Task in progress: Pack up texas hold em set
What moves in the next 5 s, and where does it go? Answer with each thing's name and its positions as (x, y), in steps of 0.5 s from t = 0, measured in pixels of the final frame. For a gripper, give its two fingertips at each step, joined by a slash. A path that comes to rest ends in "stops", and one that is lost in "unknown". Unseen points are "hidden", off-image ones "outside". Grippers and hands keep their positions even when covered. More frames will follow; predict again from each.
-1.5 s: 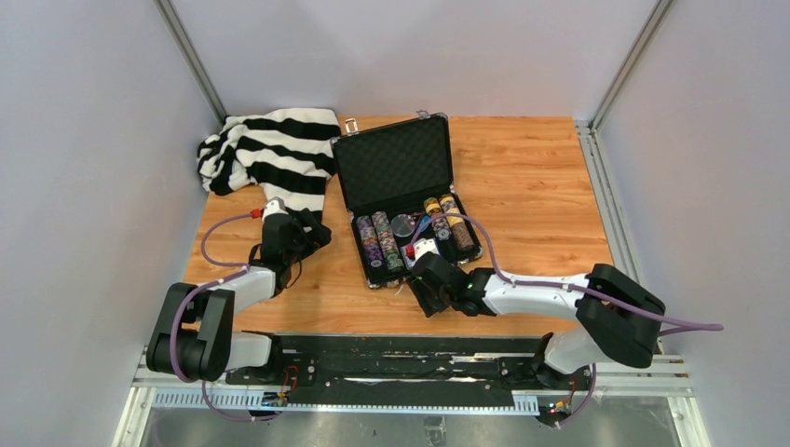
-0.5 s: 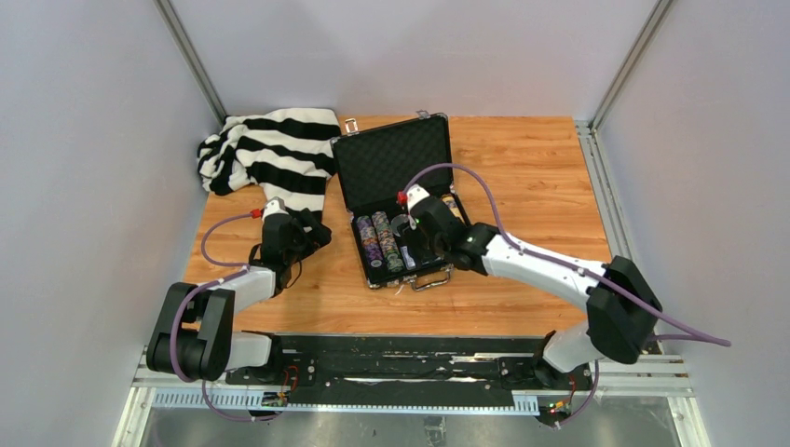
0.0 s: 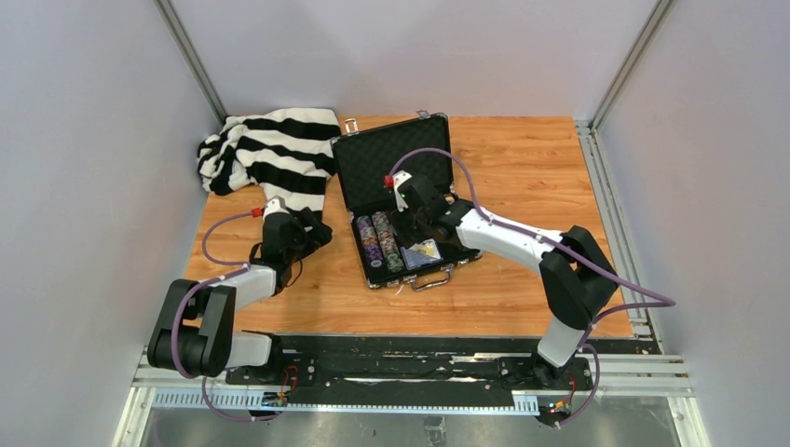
black poker case: (405, 201) (405, 201) (405, 201) (405, 201) (405, 201) (405, 201) (405, 202) (407, 204) (409, 210) (414, 221) (418, 232)
robot's left gripper: (304, 243)/(330, 228) (308, 239)/(336, 227) (291, 234)/(320, 222) (288, 236)/(317, 224) (292, 239)/(322, 228) (293, 233)/(323, 222) (290, 235)/(320, 224) (289, 237)/(320, 226) (290, 230)/(320, 220) (300, 228)/(328, 221) (349, 222)/(376, 223)
robot's right gripper: (402, 238)/(415, 229) (403, 230)/(425, 216) (430, 159)/(451, 153) (434, 132)/(451, 127) (444, 125)/(445, 124) (450, 124)/(461, 121) (441, 126)/(455, 121) (446, 131)/(447, 131) (453, 183)/(469, 178) (457, 299)/(469, 288) (454, 252)/(474, 240)

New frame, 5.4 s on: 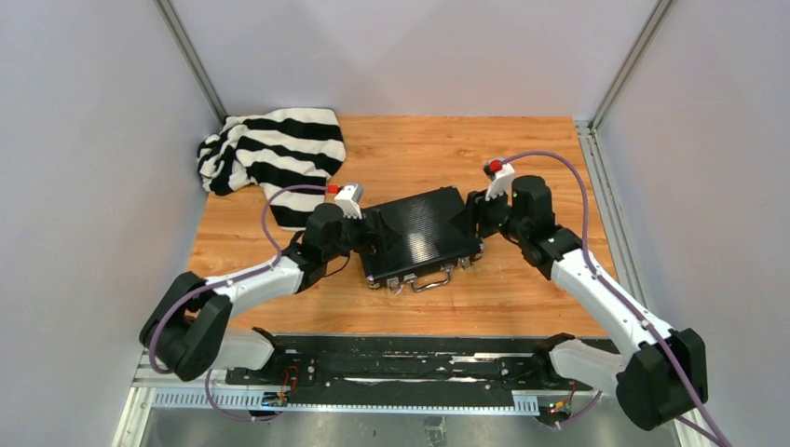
robot's left gripper: (379, 233)/(403, 236) (394, 237)/(414, 239) (392, 239)/(412, 241) (392, 239)/(412, 241) (392, 239)/(412, 242) (392, 239)/(412, 242) (385, 242)/(406, 246) (385, 242)/(407, 246) (382, 245)/(403, 248) (367, 245)/(388, 244) (366, 244)/(387, 243)
robot's right gripper: (451, 220)/(464, 215) (471, 242)/(472, 242) (473, 252)/(474, 252) (468, 267)/(469, 268) (472, 250)/(472, 250) (462, 285)/(463, 286) (449, 247)/(449, 247) (442, 270)/(442, 270) (431, 255)/(431, 255) (396, 277)/(396, 277) (393, 285)/(393, 285)

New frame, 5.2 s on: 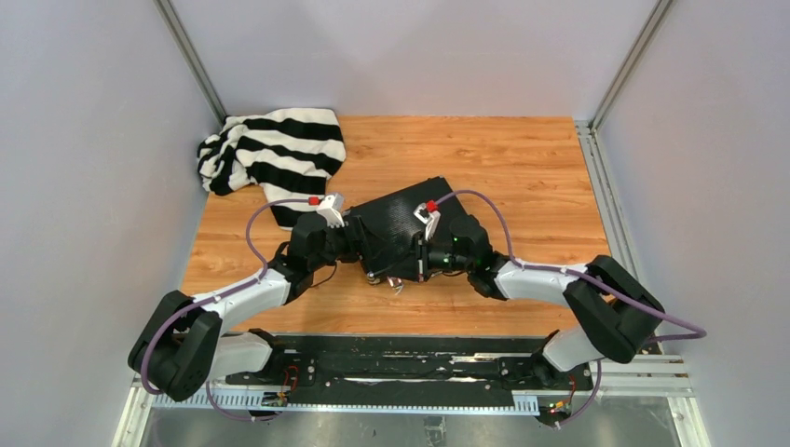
robot's left gripper: (366, 244)/(387, 243) (365, 245)/(387, 243) (363, 246)/(385, 245) (367, 240)/(390, 242) (364, 242)/(388, 243) (354, 240)/(379, 241) (322, 248)/(343, 240) (326, 258)/(347, 249) (331, 248)/(351, 238) (332, 236)/(353, 226) (330, 246)/(347, 237)
robot's right gripper: (387, 273)/(387, 273) (396, 293)/(396, 293) (416, 271)/(416, 270) (460, 263)/(461, 263) (463, 260)/(463, 260) (468, 233)/(469, 233) (481, 225)/(494, 225) (473, 220)/(479, 221) (467, 216)/(473, 216) (453, 243)/(463, 241) (484, 242)/(485, 242)

